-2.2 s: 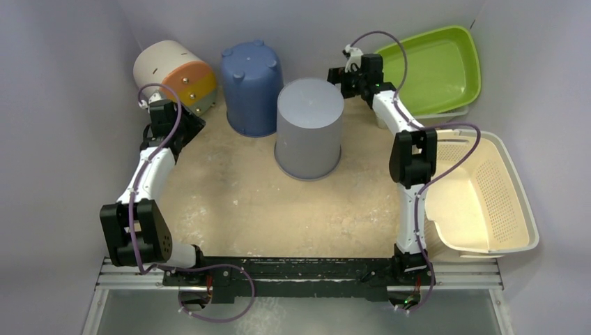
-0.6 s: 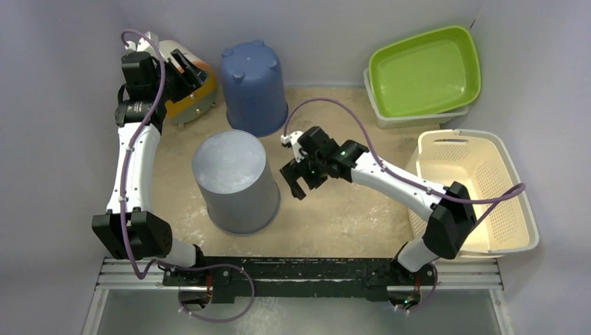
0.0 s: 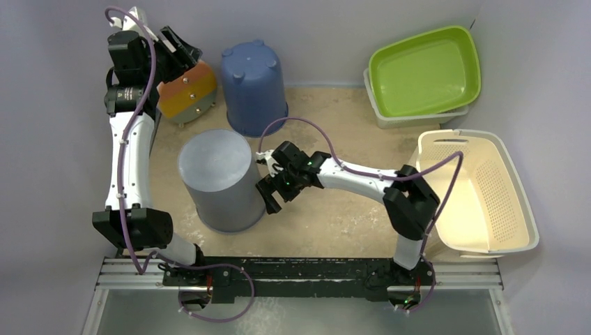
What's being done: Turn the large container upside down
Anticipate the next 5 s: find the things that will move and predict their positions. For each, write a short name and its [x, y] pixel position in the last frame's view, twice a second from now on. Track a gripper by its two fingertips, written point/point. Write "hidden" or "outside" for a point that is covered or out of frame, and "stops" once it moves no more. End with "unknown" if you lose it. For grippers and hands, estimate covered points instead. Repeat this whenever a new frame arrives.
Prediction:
grey cylindrical bin: [223, 180] [180, 168] [167, 167] stops
green plastic tub: [425, 72] [425, 72] [425, 72] [425, 72] [425, 72] [425, 72] [425, 72] [425, 72] [429, 75] [429, 62] [386, 85]
robot's left gripper: [183, 62]/[200, 51] [181, 50]/[198, 39] [195, 74]/[210, 63] [197, 76]/[213, 65] [206, 79]/[221, 70] [211, 85]/[225, 75] [219, 87]/[234, 78] [225, 91]/[239, 83] [225, 91]/[239, 83] [223, 97]/[237, 89] [212, 100]/[228, 91]
robot's right gripper: [268, 212]/[285, 196] [217, 176]/[235, 163] [219, 157]/[238, 146] [286, 95]/[313, 87] [342, 79]/[368, 74] [357, 80]/[380, 76] [365, 79]/[384, 79] [370, 73]/[381, 74] [377, 66]/[378, 66] [385, 39]/[386, 39] [336, 63]/[337, 63]

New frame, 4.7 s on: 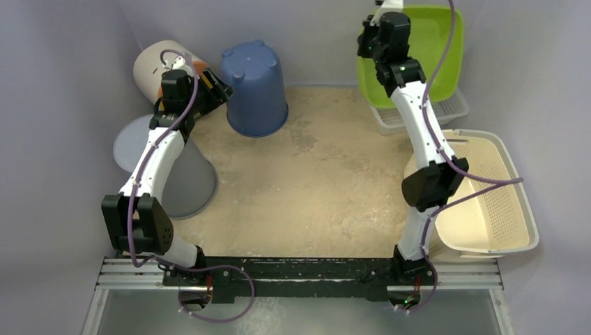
grey cylindrical bin: [167, 167] [167, 167] [167, 167] [167, 167] [167, 167] [167, 167] [167, 167] [167, 167] [167, 167] [167, 167] [153, 169]
green plastic tub: [411, 57] [362, 111] [294, 161] [292, 162] [280, 174] [282, 185] [281, 189] [291, 168] [298, 163] [299, 162] [268, 176]
robot's left gripper: [219, 98]/[233, 90] [209, 101]/[225, 91] [203, 103]/[220, 94] [200, 105]/[217, 96] [199, 101]/[217, 92] [199, 100]/[217, 91] [202, 100]/[219, 91] [201, 93]/[220, 85] stops
robot's right gripper: [360, 38]/[361, 38] [326, 94]/[326, 94] [282, 145]/[282, 145] [304, 141]/[304, 141] [296, 145]/[295, 145] [315, 140]/[315, 141] [313, 142]/[312, 147] [314, 112]/[315, 122] [320, 108]/[335, 111] [343, 123]/[366, 122] [313, 151]/[335, 143]

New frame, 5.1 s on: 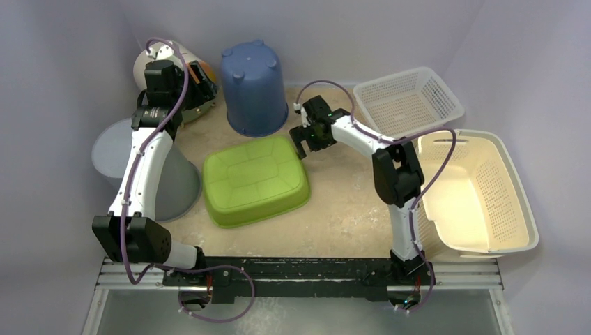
white mesh basket: [407, 105] [407, 105] [407, 105] [407, 105] [394, 102] [359, 93] [324, 85] [322, 83] [349, 84] [351, 97] [339, 113]
robot's right gripper: [301, 157]/[322, 147] [292, 149]/[313, 138] [334, 110]/[359, 101] [353, 119]/[377, 111] [371, 135]/[380, 132] [358, 109]/[361, 109] [310, 76]/[312, 76] [332, 89]/[332, 90] [366, 85]/[368, 87] [377, 108]/[382, 115] [369, 131]/[376, 137]

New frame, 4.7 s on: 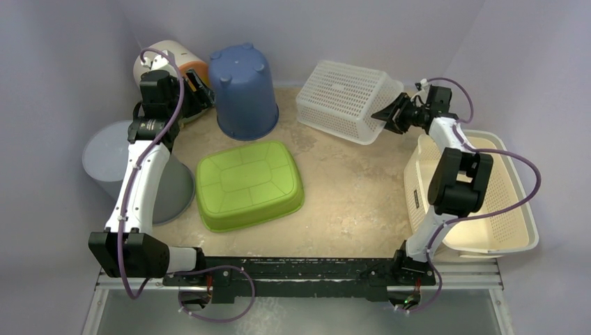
grey cylindrical bin: [139, 171] [139, 171] [139, 171] [139, 171] [136, 174] [133, 182] stops
green plastic tub: [249, 185] [249, 185] [249, 185] [249, 185] [248, 190] [248, 203] [250, 211] stops
white mesh basket: [349, 102] [329, 124] [329, 124] [329, 124] [322, 128] [314, 136] stops
blue bucket: [244, 92] [242, 93] [242, 93] [242, 93] [237, 95] [229, 103] [224, 109] stops
robot's left gripper: [196, 100]/[214, 92] [196, 100]/[214, 92] [195, 100]/[214, 92] [197, 101]/[215, 93] [197, 102]/[215, 93] [197, 102]/[215, 94] [196, 102]/[216, 92] [196, 101]/[217, 91] [204, 108]/[223, 99] stops
robot's right gripper: [373, 119]/[380, 126] [360, 151]/[368, 156] [376, 112]/[399, 119] [377, 109]/[400, 114] [359, 123]/[382, 124] [342, 119]/[365, 118] [340, 116]/[365, 113] [370, 100]/[399, 99] [403, 126]/[433, 130] [402, 146]/[428, 151] [417, 141]/[427, 143]

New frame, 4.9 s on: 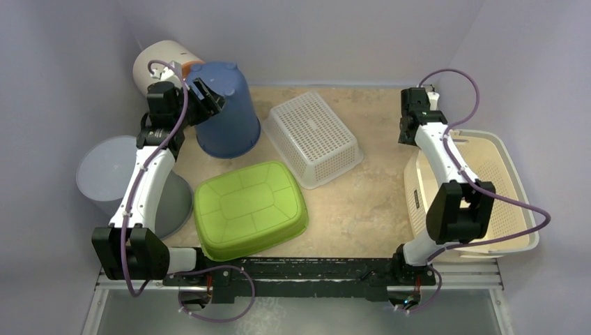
large cream laundry basket: [471, 193] [465, 165] [456, 134] [440, 100] [429, 88] [427, 96] [423, 89] [420, 74] [425, 80] stops
robot's left gripper: [209, 108]/[225, 99] [209, 113]/[225, 104] [208, 113]/[224, 104] [206, 112]/[222, 103] [205, 113]/[222, 104] [205, 113]/[222, 104] [205, 114]/[222, 106] [205, 116]/[222, 108] stops
robot's right gripper: [413, 143]/[428, 145] [424, 128]/[426, 129] [416, 75]/[418, 76] [415, 34]/[418, 35] [403, 40]/[405, 41] [413, 49]/[415, 51] [410, 49]/[413, 50] [401, 42]/[408, 46] [401, 51]/[420, 64] [390, 86]/[411, 99] [426, 65]/[449, 78]

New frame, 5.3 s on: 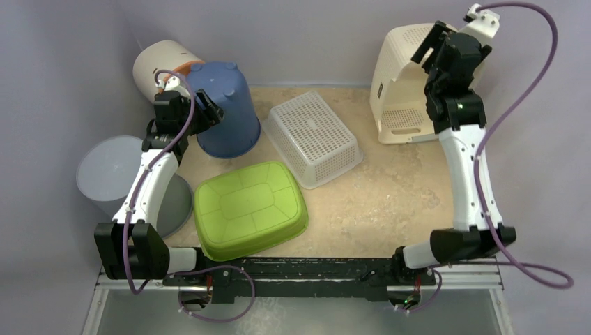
large cream laundry basket: [428, 82] [428, 81] [427, 81] [425, 81] [424, 81] [424, 81] [424, 81] [432, 88] [441, 102] [443, 107] [445, 112]
robot's left gripper: [207, 119]/[224, 111] [208, 117]/[224, 109] [209, 119]/[225, 111] [213, 120]/[228, 112] [214, 121]/[229, 113] [214, 121]/[229, 112] [214, 121]/[229, 112] [214, 121]/[229, 113] [215, 121]/[230, 113] [216, 125]/[231, 116] [217, 130]/[232, 121]
robot's right gripper: [431, 44]/[459, 58] [457, 35]/[487, 53] [462, 44]/[476, 56] [448, 56]/[460, 74] [461, 41]/[469, 56] [451, 48]/[458, 64] [447, 50]/[450, 59] [446, 60]/[446, 60] [452, 97]/[452, 97] [442, 114]/[442, 115] [440, 125]/[440, 126]

